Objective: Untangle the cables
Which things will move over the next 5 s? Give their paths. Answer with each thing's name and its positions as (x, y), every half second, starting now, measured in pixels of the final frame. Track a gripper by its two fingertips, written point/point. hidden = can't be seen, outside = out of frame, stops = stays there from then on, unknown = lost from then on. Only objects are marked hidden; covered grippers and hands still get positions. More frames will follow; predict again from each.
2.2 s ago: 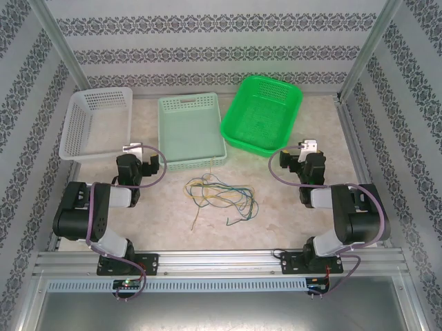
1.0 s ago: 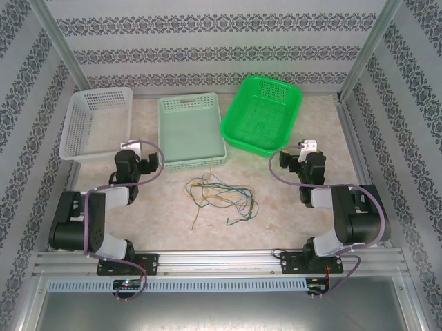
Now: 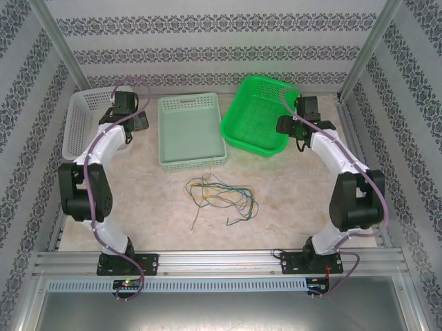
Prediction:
white basket: (99, 123) (114, 125) (128, 127) (136, 128) stops
pale green basket: (191, 131) (198, 131) (205, 130) (209, 130) (209, 130) (209, 130) (209, 130) (209, 130) (208, 128) stops
bright green basket: (262, 115) (270, 119) (278, 122) (282, 124) stops
yellow cable: (214, 192) (214, 192) (214, 192) (214, 192) (214, 192) (215, 193) (216, 194) (218, 195) (220, 195) (222, 196) (224, 196)
yellow cable: (213, 186) (213, 186) (213, 186) (213, 186) (213, 186) (213, 187) (215, 188) (216, 189) (218, 190) (220, 191) (222, 192)
yellow cable: (213, 201) (213, 201) (213, 201) (213, 201) (213, 201) (214, 202) (215, 203) (215, 204) (215, 208) (215, 211) (215, 214)
blue cable: (224, 197) (224, 197) (224, 197) (224, 197) (224, 197) (225, 198) (227, 199) (227, 201) (227, 202) stops
green cable: (230, 199) (230, 199) (230, 199) (230, 199) (230, 199) (230, 200) (231, 201) (232, 203) (232, 205) (233, 206) (233, 208)
robot's left gripper: (115, 126)/(139, 121) (132, 140)/(142, 139) (160, 148)/(166, 148) (158, 150)/(174, 150) (170, 153)/(189, 153) (181, 163)/(199, 167) (181, 162)/(199, 166) (186, 166)/(205, 171) (198, 175)/(216, 178) (205, 172)/(221, 173) (213, 170)/(220, 170)
robot's right gripper: (282, 125)/(297, 129) (283, 139)/(290, 141) (305, 145)/(308, 146) (292, 143)/(312, 142) (253, 180)/(267, 176) (238, 182)/(253, 176) (242, 189)/(255, 185) (247, 188)/(256, 186) (232, 191)/(246, 185) (231, 196)/(238, 192) (237, 194)/(237, 194)

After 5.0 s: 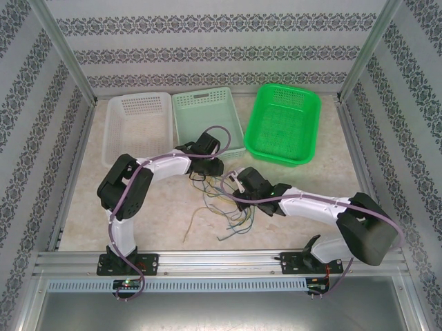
yellow cable: (224, 196) (229, 183) (233, 171) (231, 161) (231, 157) (237, 156) (240, 163) (242, 174) (243, 181) stops
yellow cable: (222, 192) (227, 183) (230, 174) (228, 166) (227, 163) (231, 164) (235, 171) (238, 181) (240, 188) stops
yellow cable: (215, 214) (214, 206) (213, 198) (211, 192) (214, 193) (216, 195) (216, 199) (216, 205) stops
blue cable: (228, 205) (230, 197) (231, 190) (228, 183) (228, 181) (230, 181) (232, 187) (233, 197) (234, 204) stops
green cable: (233, 208) (233, 201) (233, 194) (231, 188) (231, 185) (233, 185) (235, 189) (238, 196) (239, 199) stops
robot's left gripper: (213, 170)/(220, 170) (199, 159)/(217, 160) (182, 170)/(202, 172) (191, 179)/(208, 182) (195, 183)/(209, 187) (194, 183)/(209, 190) (191, 184)/(207, 191) (186, 180)/(203, 187) (203, 174)/(219, 179) (202, 176)/(218, 181) (202, 178)/(218, 183)
robot's right gripper: (237, 194)/(237, 194) (241, 181)/(242, 180) (242, 172)/(242, 172) (239, 163)/(240, 163) (239, 158)/(240, 158) (246, 159)/(247, 159) (250, 164)/(250, 164) (249, 189)/(252, 189) (238, 184)/(241, 184) (255, 179)/(266, 181) (253, 182)/(263, 184)

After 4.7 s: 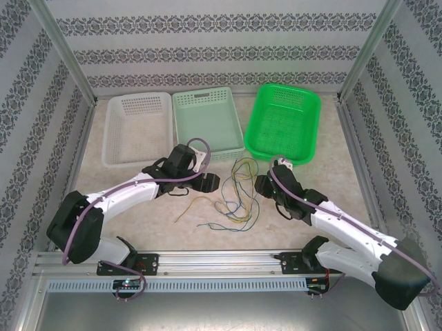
yellow cable: (243, 182) (243, 182) (243, 182) (242, 175) (242, 170) (241, 169) (273, 153) (272, 147) (272, 143) (262, 142) (266, 141)
yellow cable: (240, 189) (240, 189) (240, 189) (236, 183) (234, 179) (234, 179) (229, 181) (225, 180) (222, 175) stops
robot's left gripper: (202, 178)/(218, 183) (202, 178)/(218, 183) (202, 178)/(218, 183) (210, 167)/(225, 172) (230, 169)/(242, 174) (235, 170)/(236, 170) (227, 174)/(228, 174) (219, 176)/(229, 179) (206, 160)/(228, 167) (227, 150)/(245, 163) (240, 160)/(256, 176)
robot's right gripper: (260, 181)/(270, 183) (252, 180)/(259, 182) (254, 180)/(255, 180) (250, 167)/(250, 167) (245, 166)/(245, 165) (241, 166)/(242, 166) (275, 152)/(276, 152) (279, 146)/(279, 146) (277, 139)/(277, 139) (265, 137)/(265, 137) (270, 137)/(271, 137)

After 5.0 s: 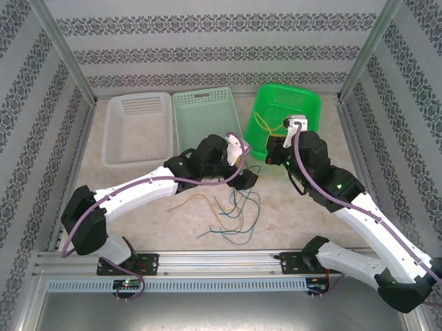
yellow cable: (266, 141) (273, 143) (279, 137) (281, 139) (283, 140) (284, 142) (275, 144) (263, 143) (256, 140) (266, 131) (268, 134)
robot's left gripper: (240, 160)/(256, 176) (227, 167)/(245, 181) (237, 177)/(250, 186) (238, 181)/(239, 181) (230, 173)/(235, 176) (219, 168)/(237, 178) (214, 157)/(236, 170) (239, 155)/(253, 176) (246, 158)/(256, 181) (244, 161)/(248, 166) (243, 160)/(253, 165)
robot's right gripper: (270, 137)/(271, 137) (280, 135)/(280, 135) (285, 131)/(286, 131) (322, 122)/(323, 122) (319, 123)/(319, 123) (293, 137)/(293, 137) (281, 136)/(281, 136) (267, 130)/(268, 131) (259, 130)/(260, 131) (273, 129)/(274, 130) (276, 143)/(276, 143)

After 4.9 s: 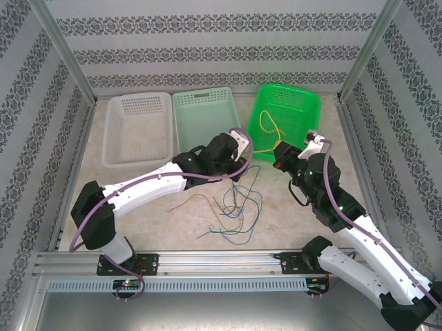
yellow cable: (267, 135) (270, 130) (256, 135) (252, 134) (252, 130) (246, 131) (245, 130) (248, 129) (264, 128) (280, 127) (286, 127)
robot's left gripper: (243, 161)/(246, 162) (230, 154)/(250, 166) (224, 126)/(232, 115) (234, 121)/(230, 101) (235, 124)/(228, 103) (237, 123)/(228, 102) (233, 114)/(229, 106) (236, 119)/(236, 118) (216, 118)/(225, 106) (191, 121)/(209, 114) (183, 131)/(203, 125)
robot's right gripper: (277, 142)/(278, 142) (274, 132)/(275, 132) (257, 136)/(258, 136) (253, 135)/(253, 135) (252, 129)/(252, 129) (245, 135)/(246, 135) (242, 142)/(242, 141) (250, 152)/(250, 151) (261, 139)/(261, 139) (285, 104)/(286, 104) (292, 90)/(293, 90)

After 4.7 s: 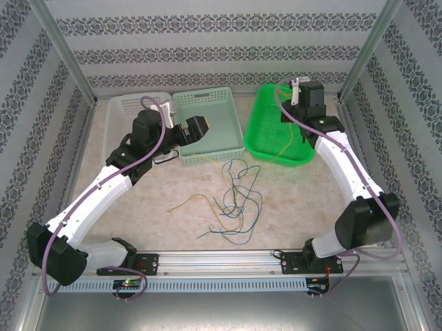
yellow cable: (222, 175) (222, 175) (222, 175) (222, 175) (222, 175) (222, 175) (222, 175) (221, 172) (220, 135) (250, 127) (275, 124)
robot's left gripper: (187, 129)/(206, 122) (182, 133)/(202, 126) (179, 137)/(199, 130) (176, 143)/(195, 136) (160, 147)/(179, 137) (157, 156)/(176, 145) (157, 156)/(176, 146) (156, 157)/(175, 146) (157, 160)/(175, 148) stops
robot's right gripper: (290, 104)/(291, 104) (296, 69)/(297, 69) (281, 120)/(281, 120) (274, 117)/(293, 117) (235, 144)/(251, 139) (220, 172)/(232, 167) (219, 176)/(226, 173) (222, 166)/(222, 166) (231, 130)/(232, 130) (276, 104)/(276, 104) (286, 114)/(288, 115)

